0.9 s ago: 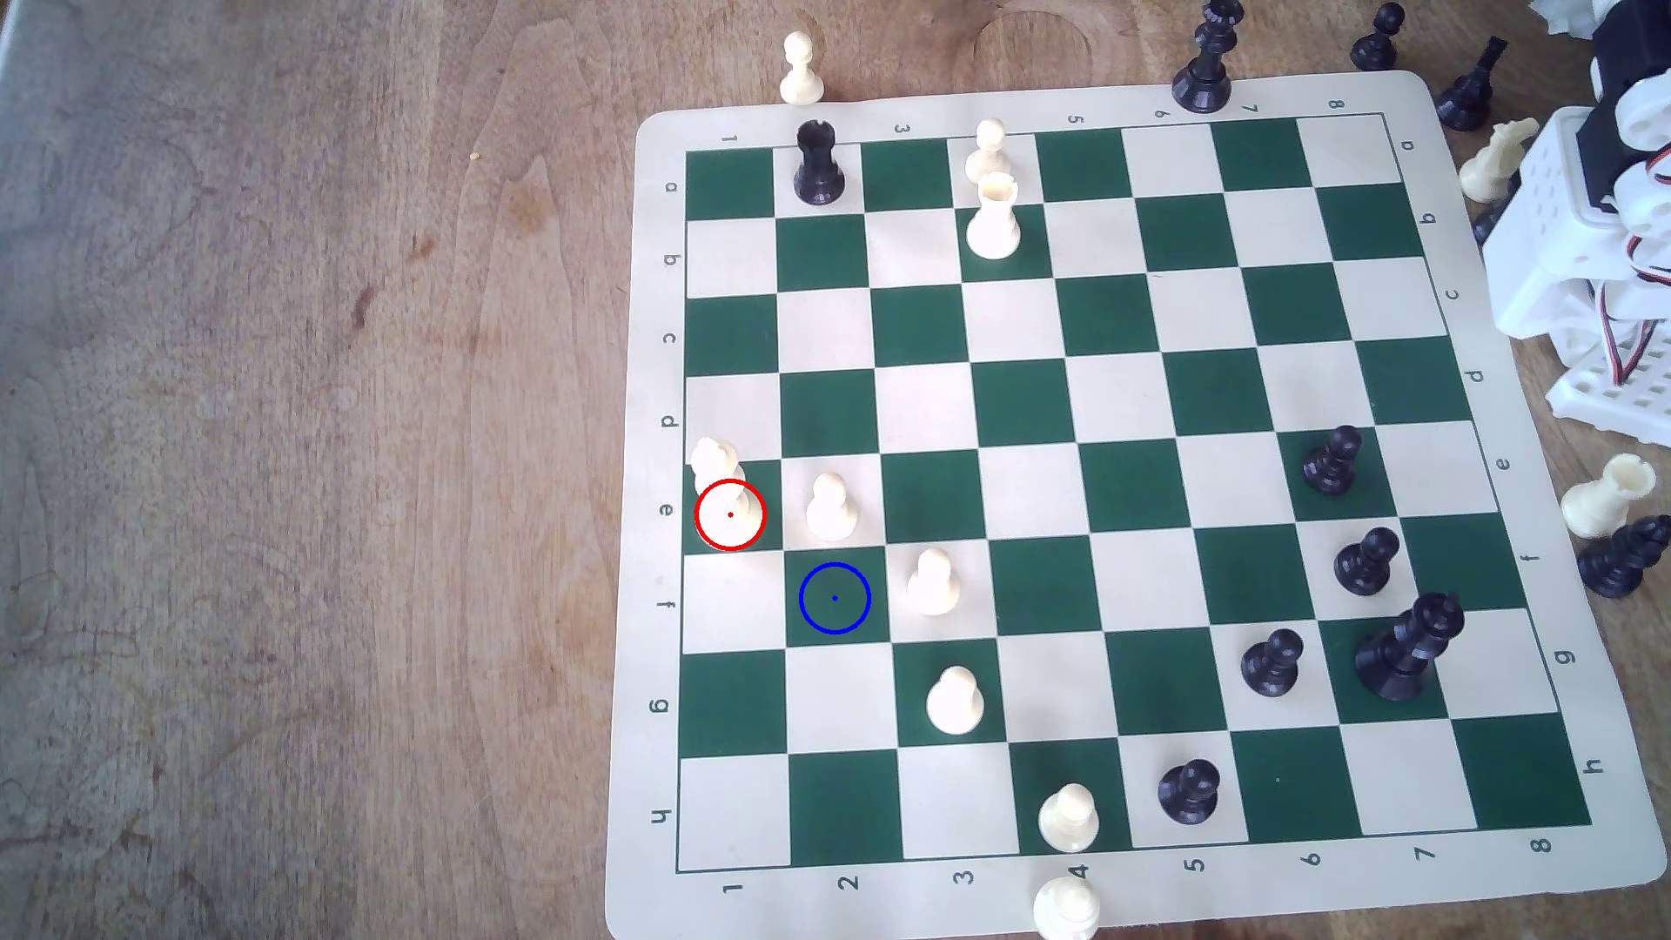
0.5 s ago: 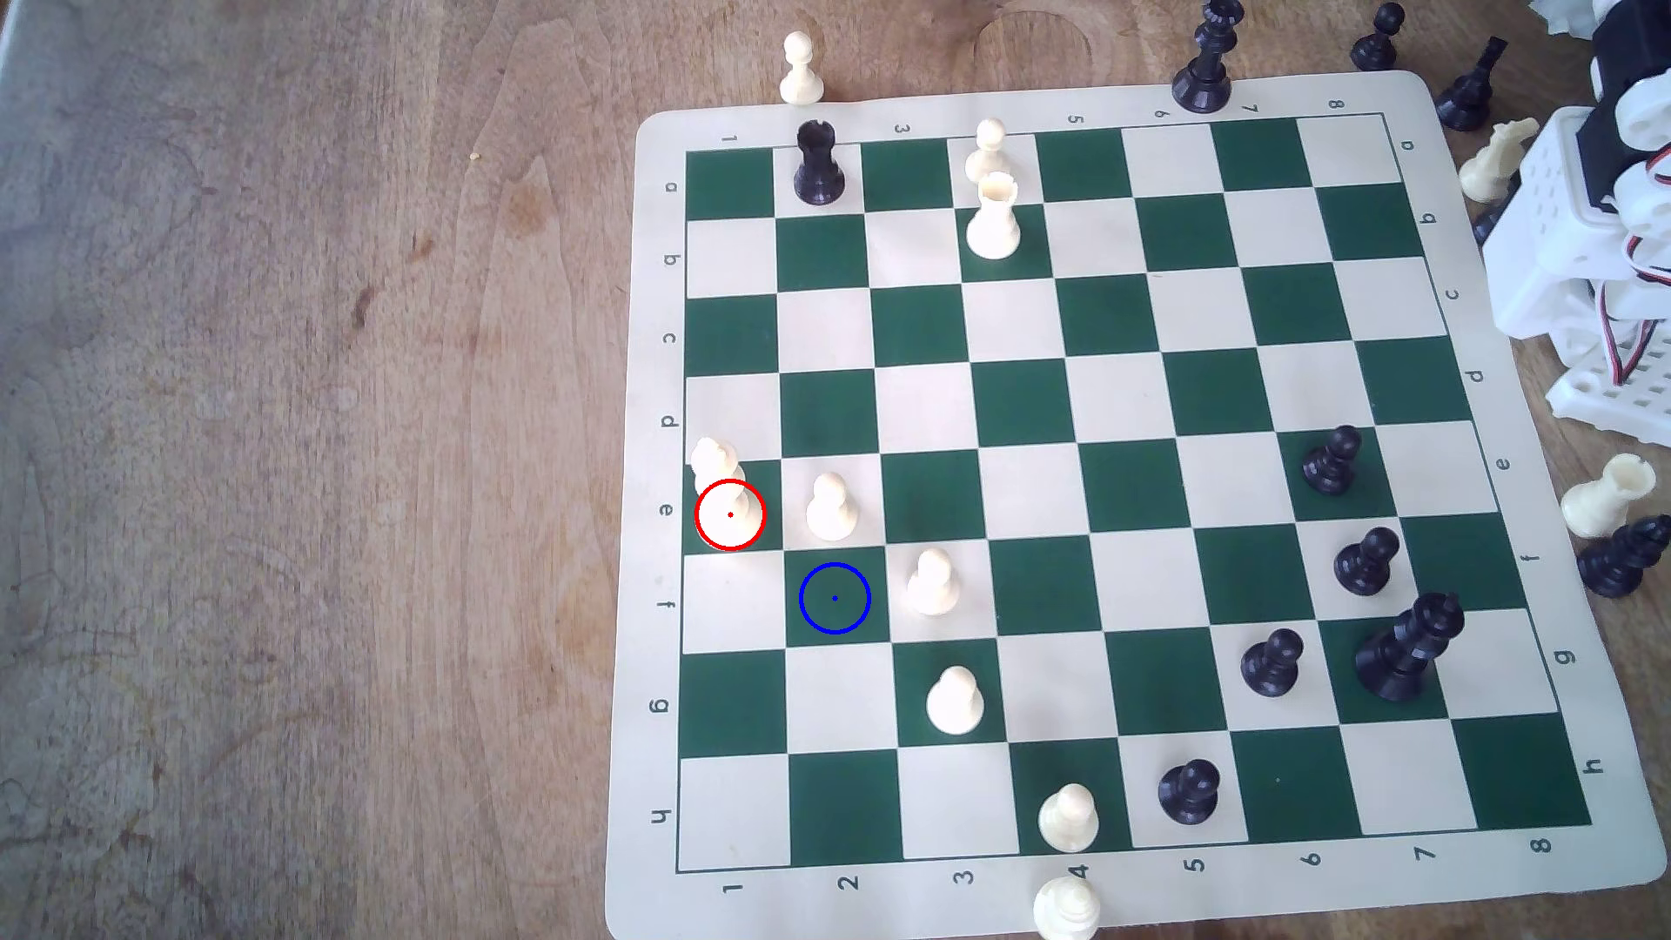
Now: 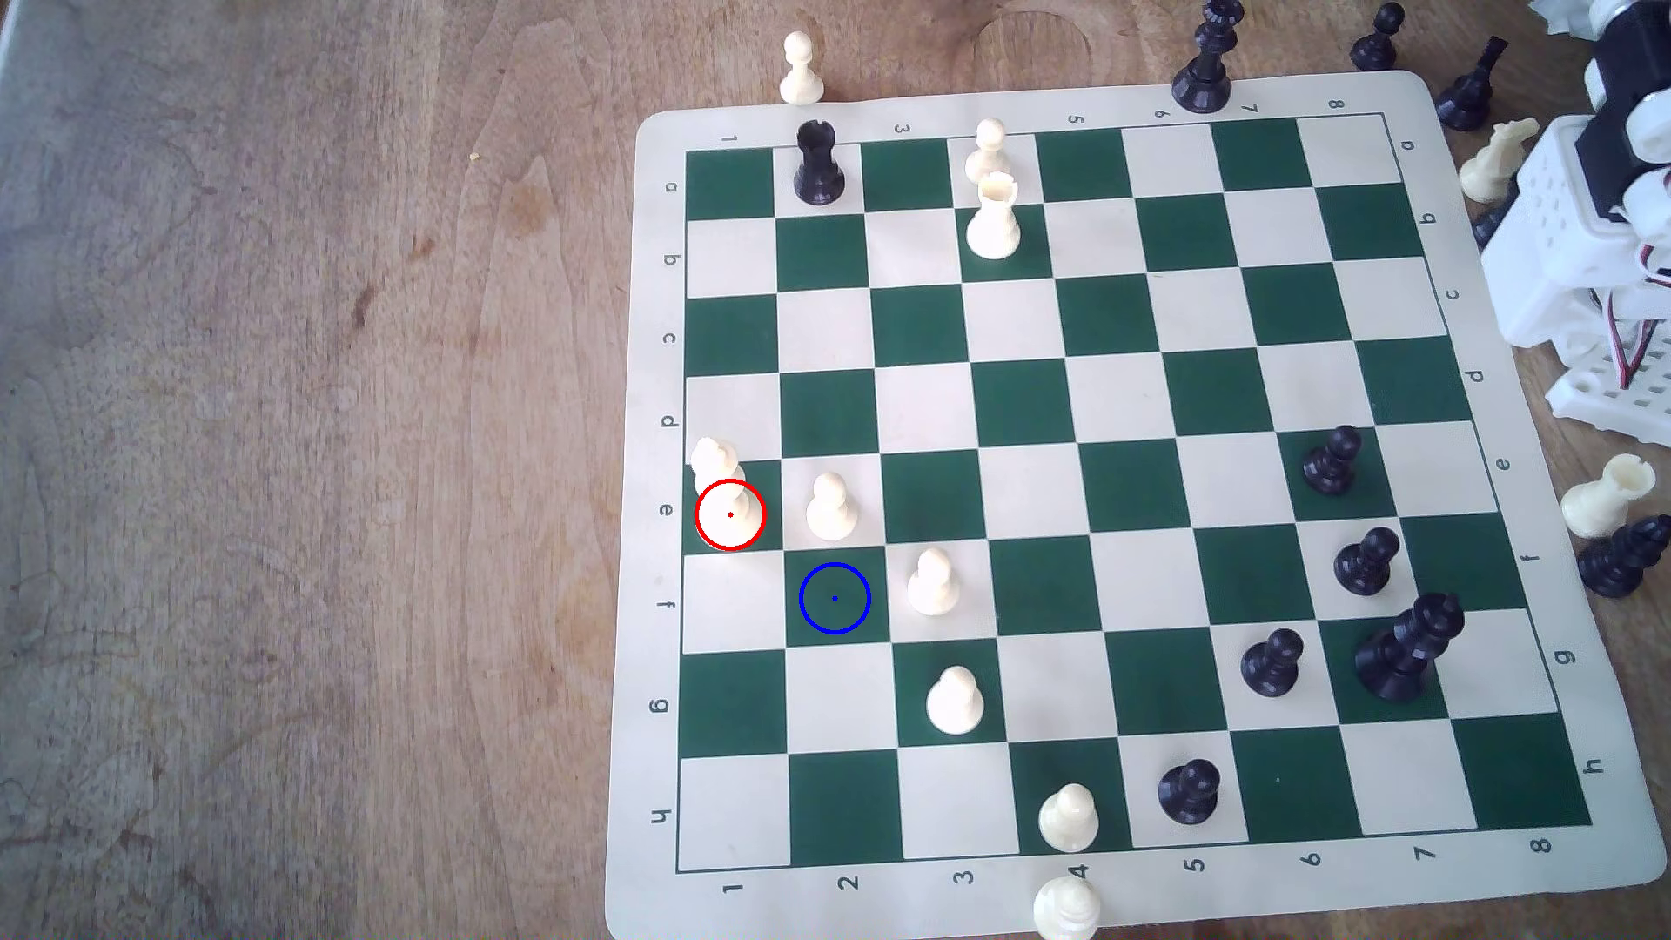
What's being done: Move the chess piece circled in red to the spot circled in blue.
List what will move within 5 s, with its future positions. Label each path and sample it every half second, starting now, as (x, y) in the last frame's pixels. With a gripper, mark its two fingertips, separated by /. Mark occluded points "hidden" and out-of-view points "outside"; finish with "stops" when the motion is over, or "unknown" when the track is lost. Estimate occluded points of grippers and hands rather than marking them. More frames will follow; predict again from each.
gripper: outside outside (1160, 159)/(1158, 154) (974, 205)/(962, 163) (826, 348)/(814, 308) (745, 435)/(734, 394) (743, 465)/(733, 424) (729, 461)/(722, 424) (722, 479)/(715, 440) (708, 485)/(703, 446) (712, 485)/(709, 463)

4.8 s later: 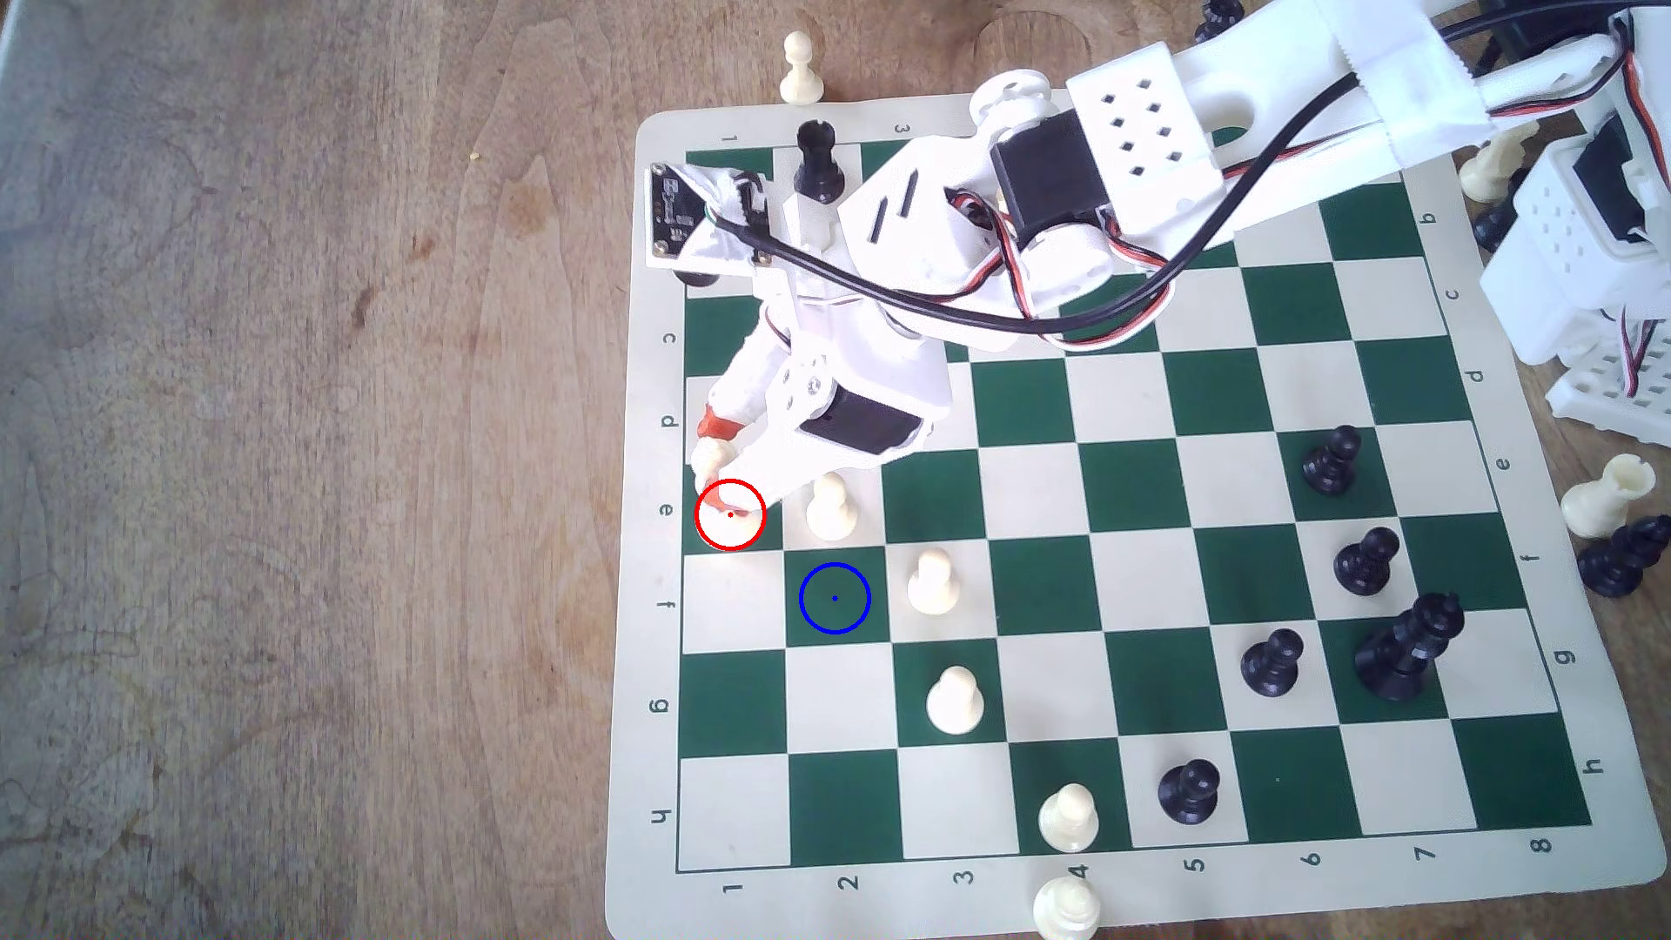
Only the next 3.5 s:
white chess king: (723, 493) (766, 521) (809, 549) (842, 572) (838, 574) (834, 577) (825, 561) (829, 563)
gripper: (709, 485)/(704, 451) (710, 484)/(707, 462) (767, 515)/(760, 490) (834, 558)/(826, 534) (826, 559)/(818, 536) (823, 573)/(816, 551) (813, 558)/(805, 536) (825, 564)/(807, 504)

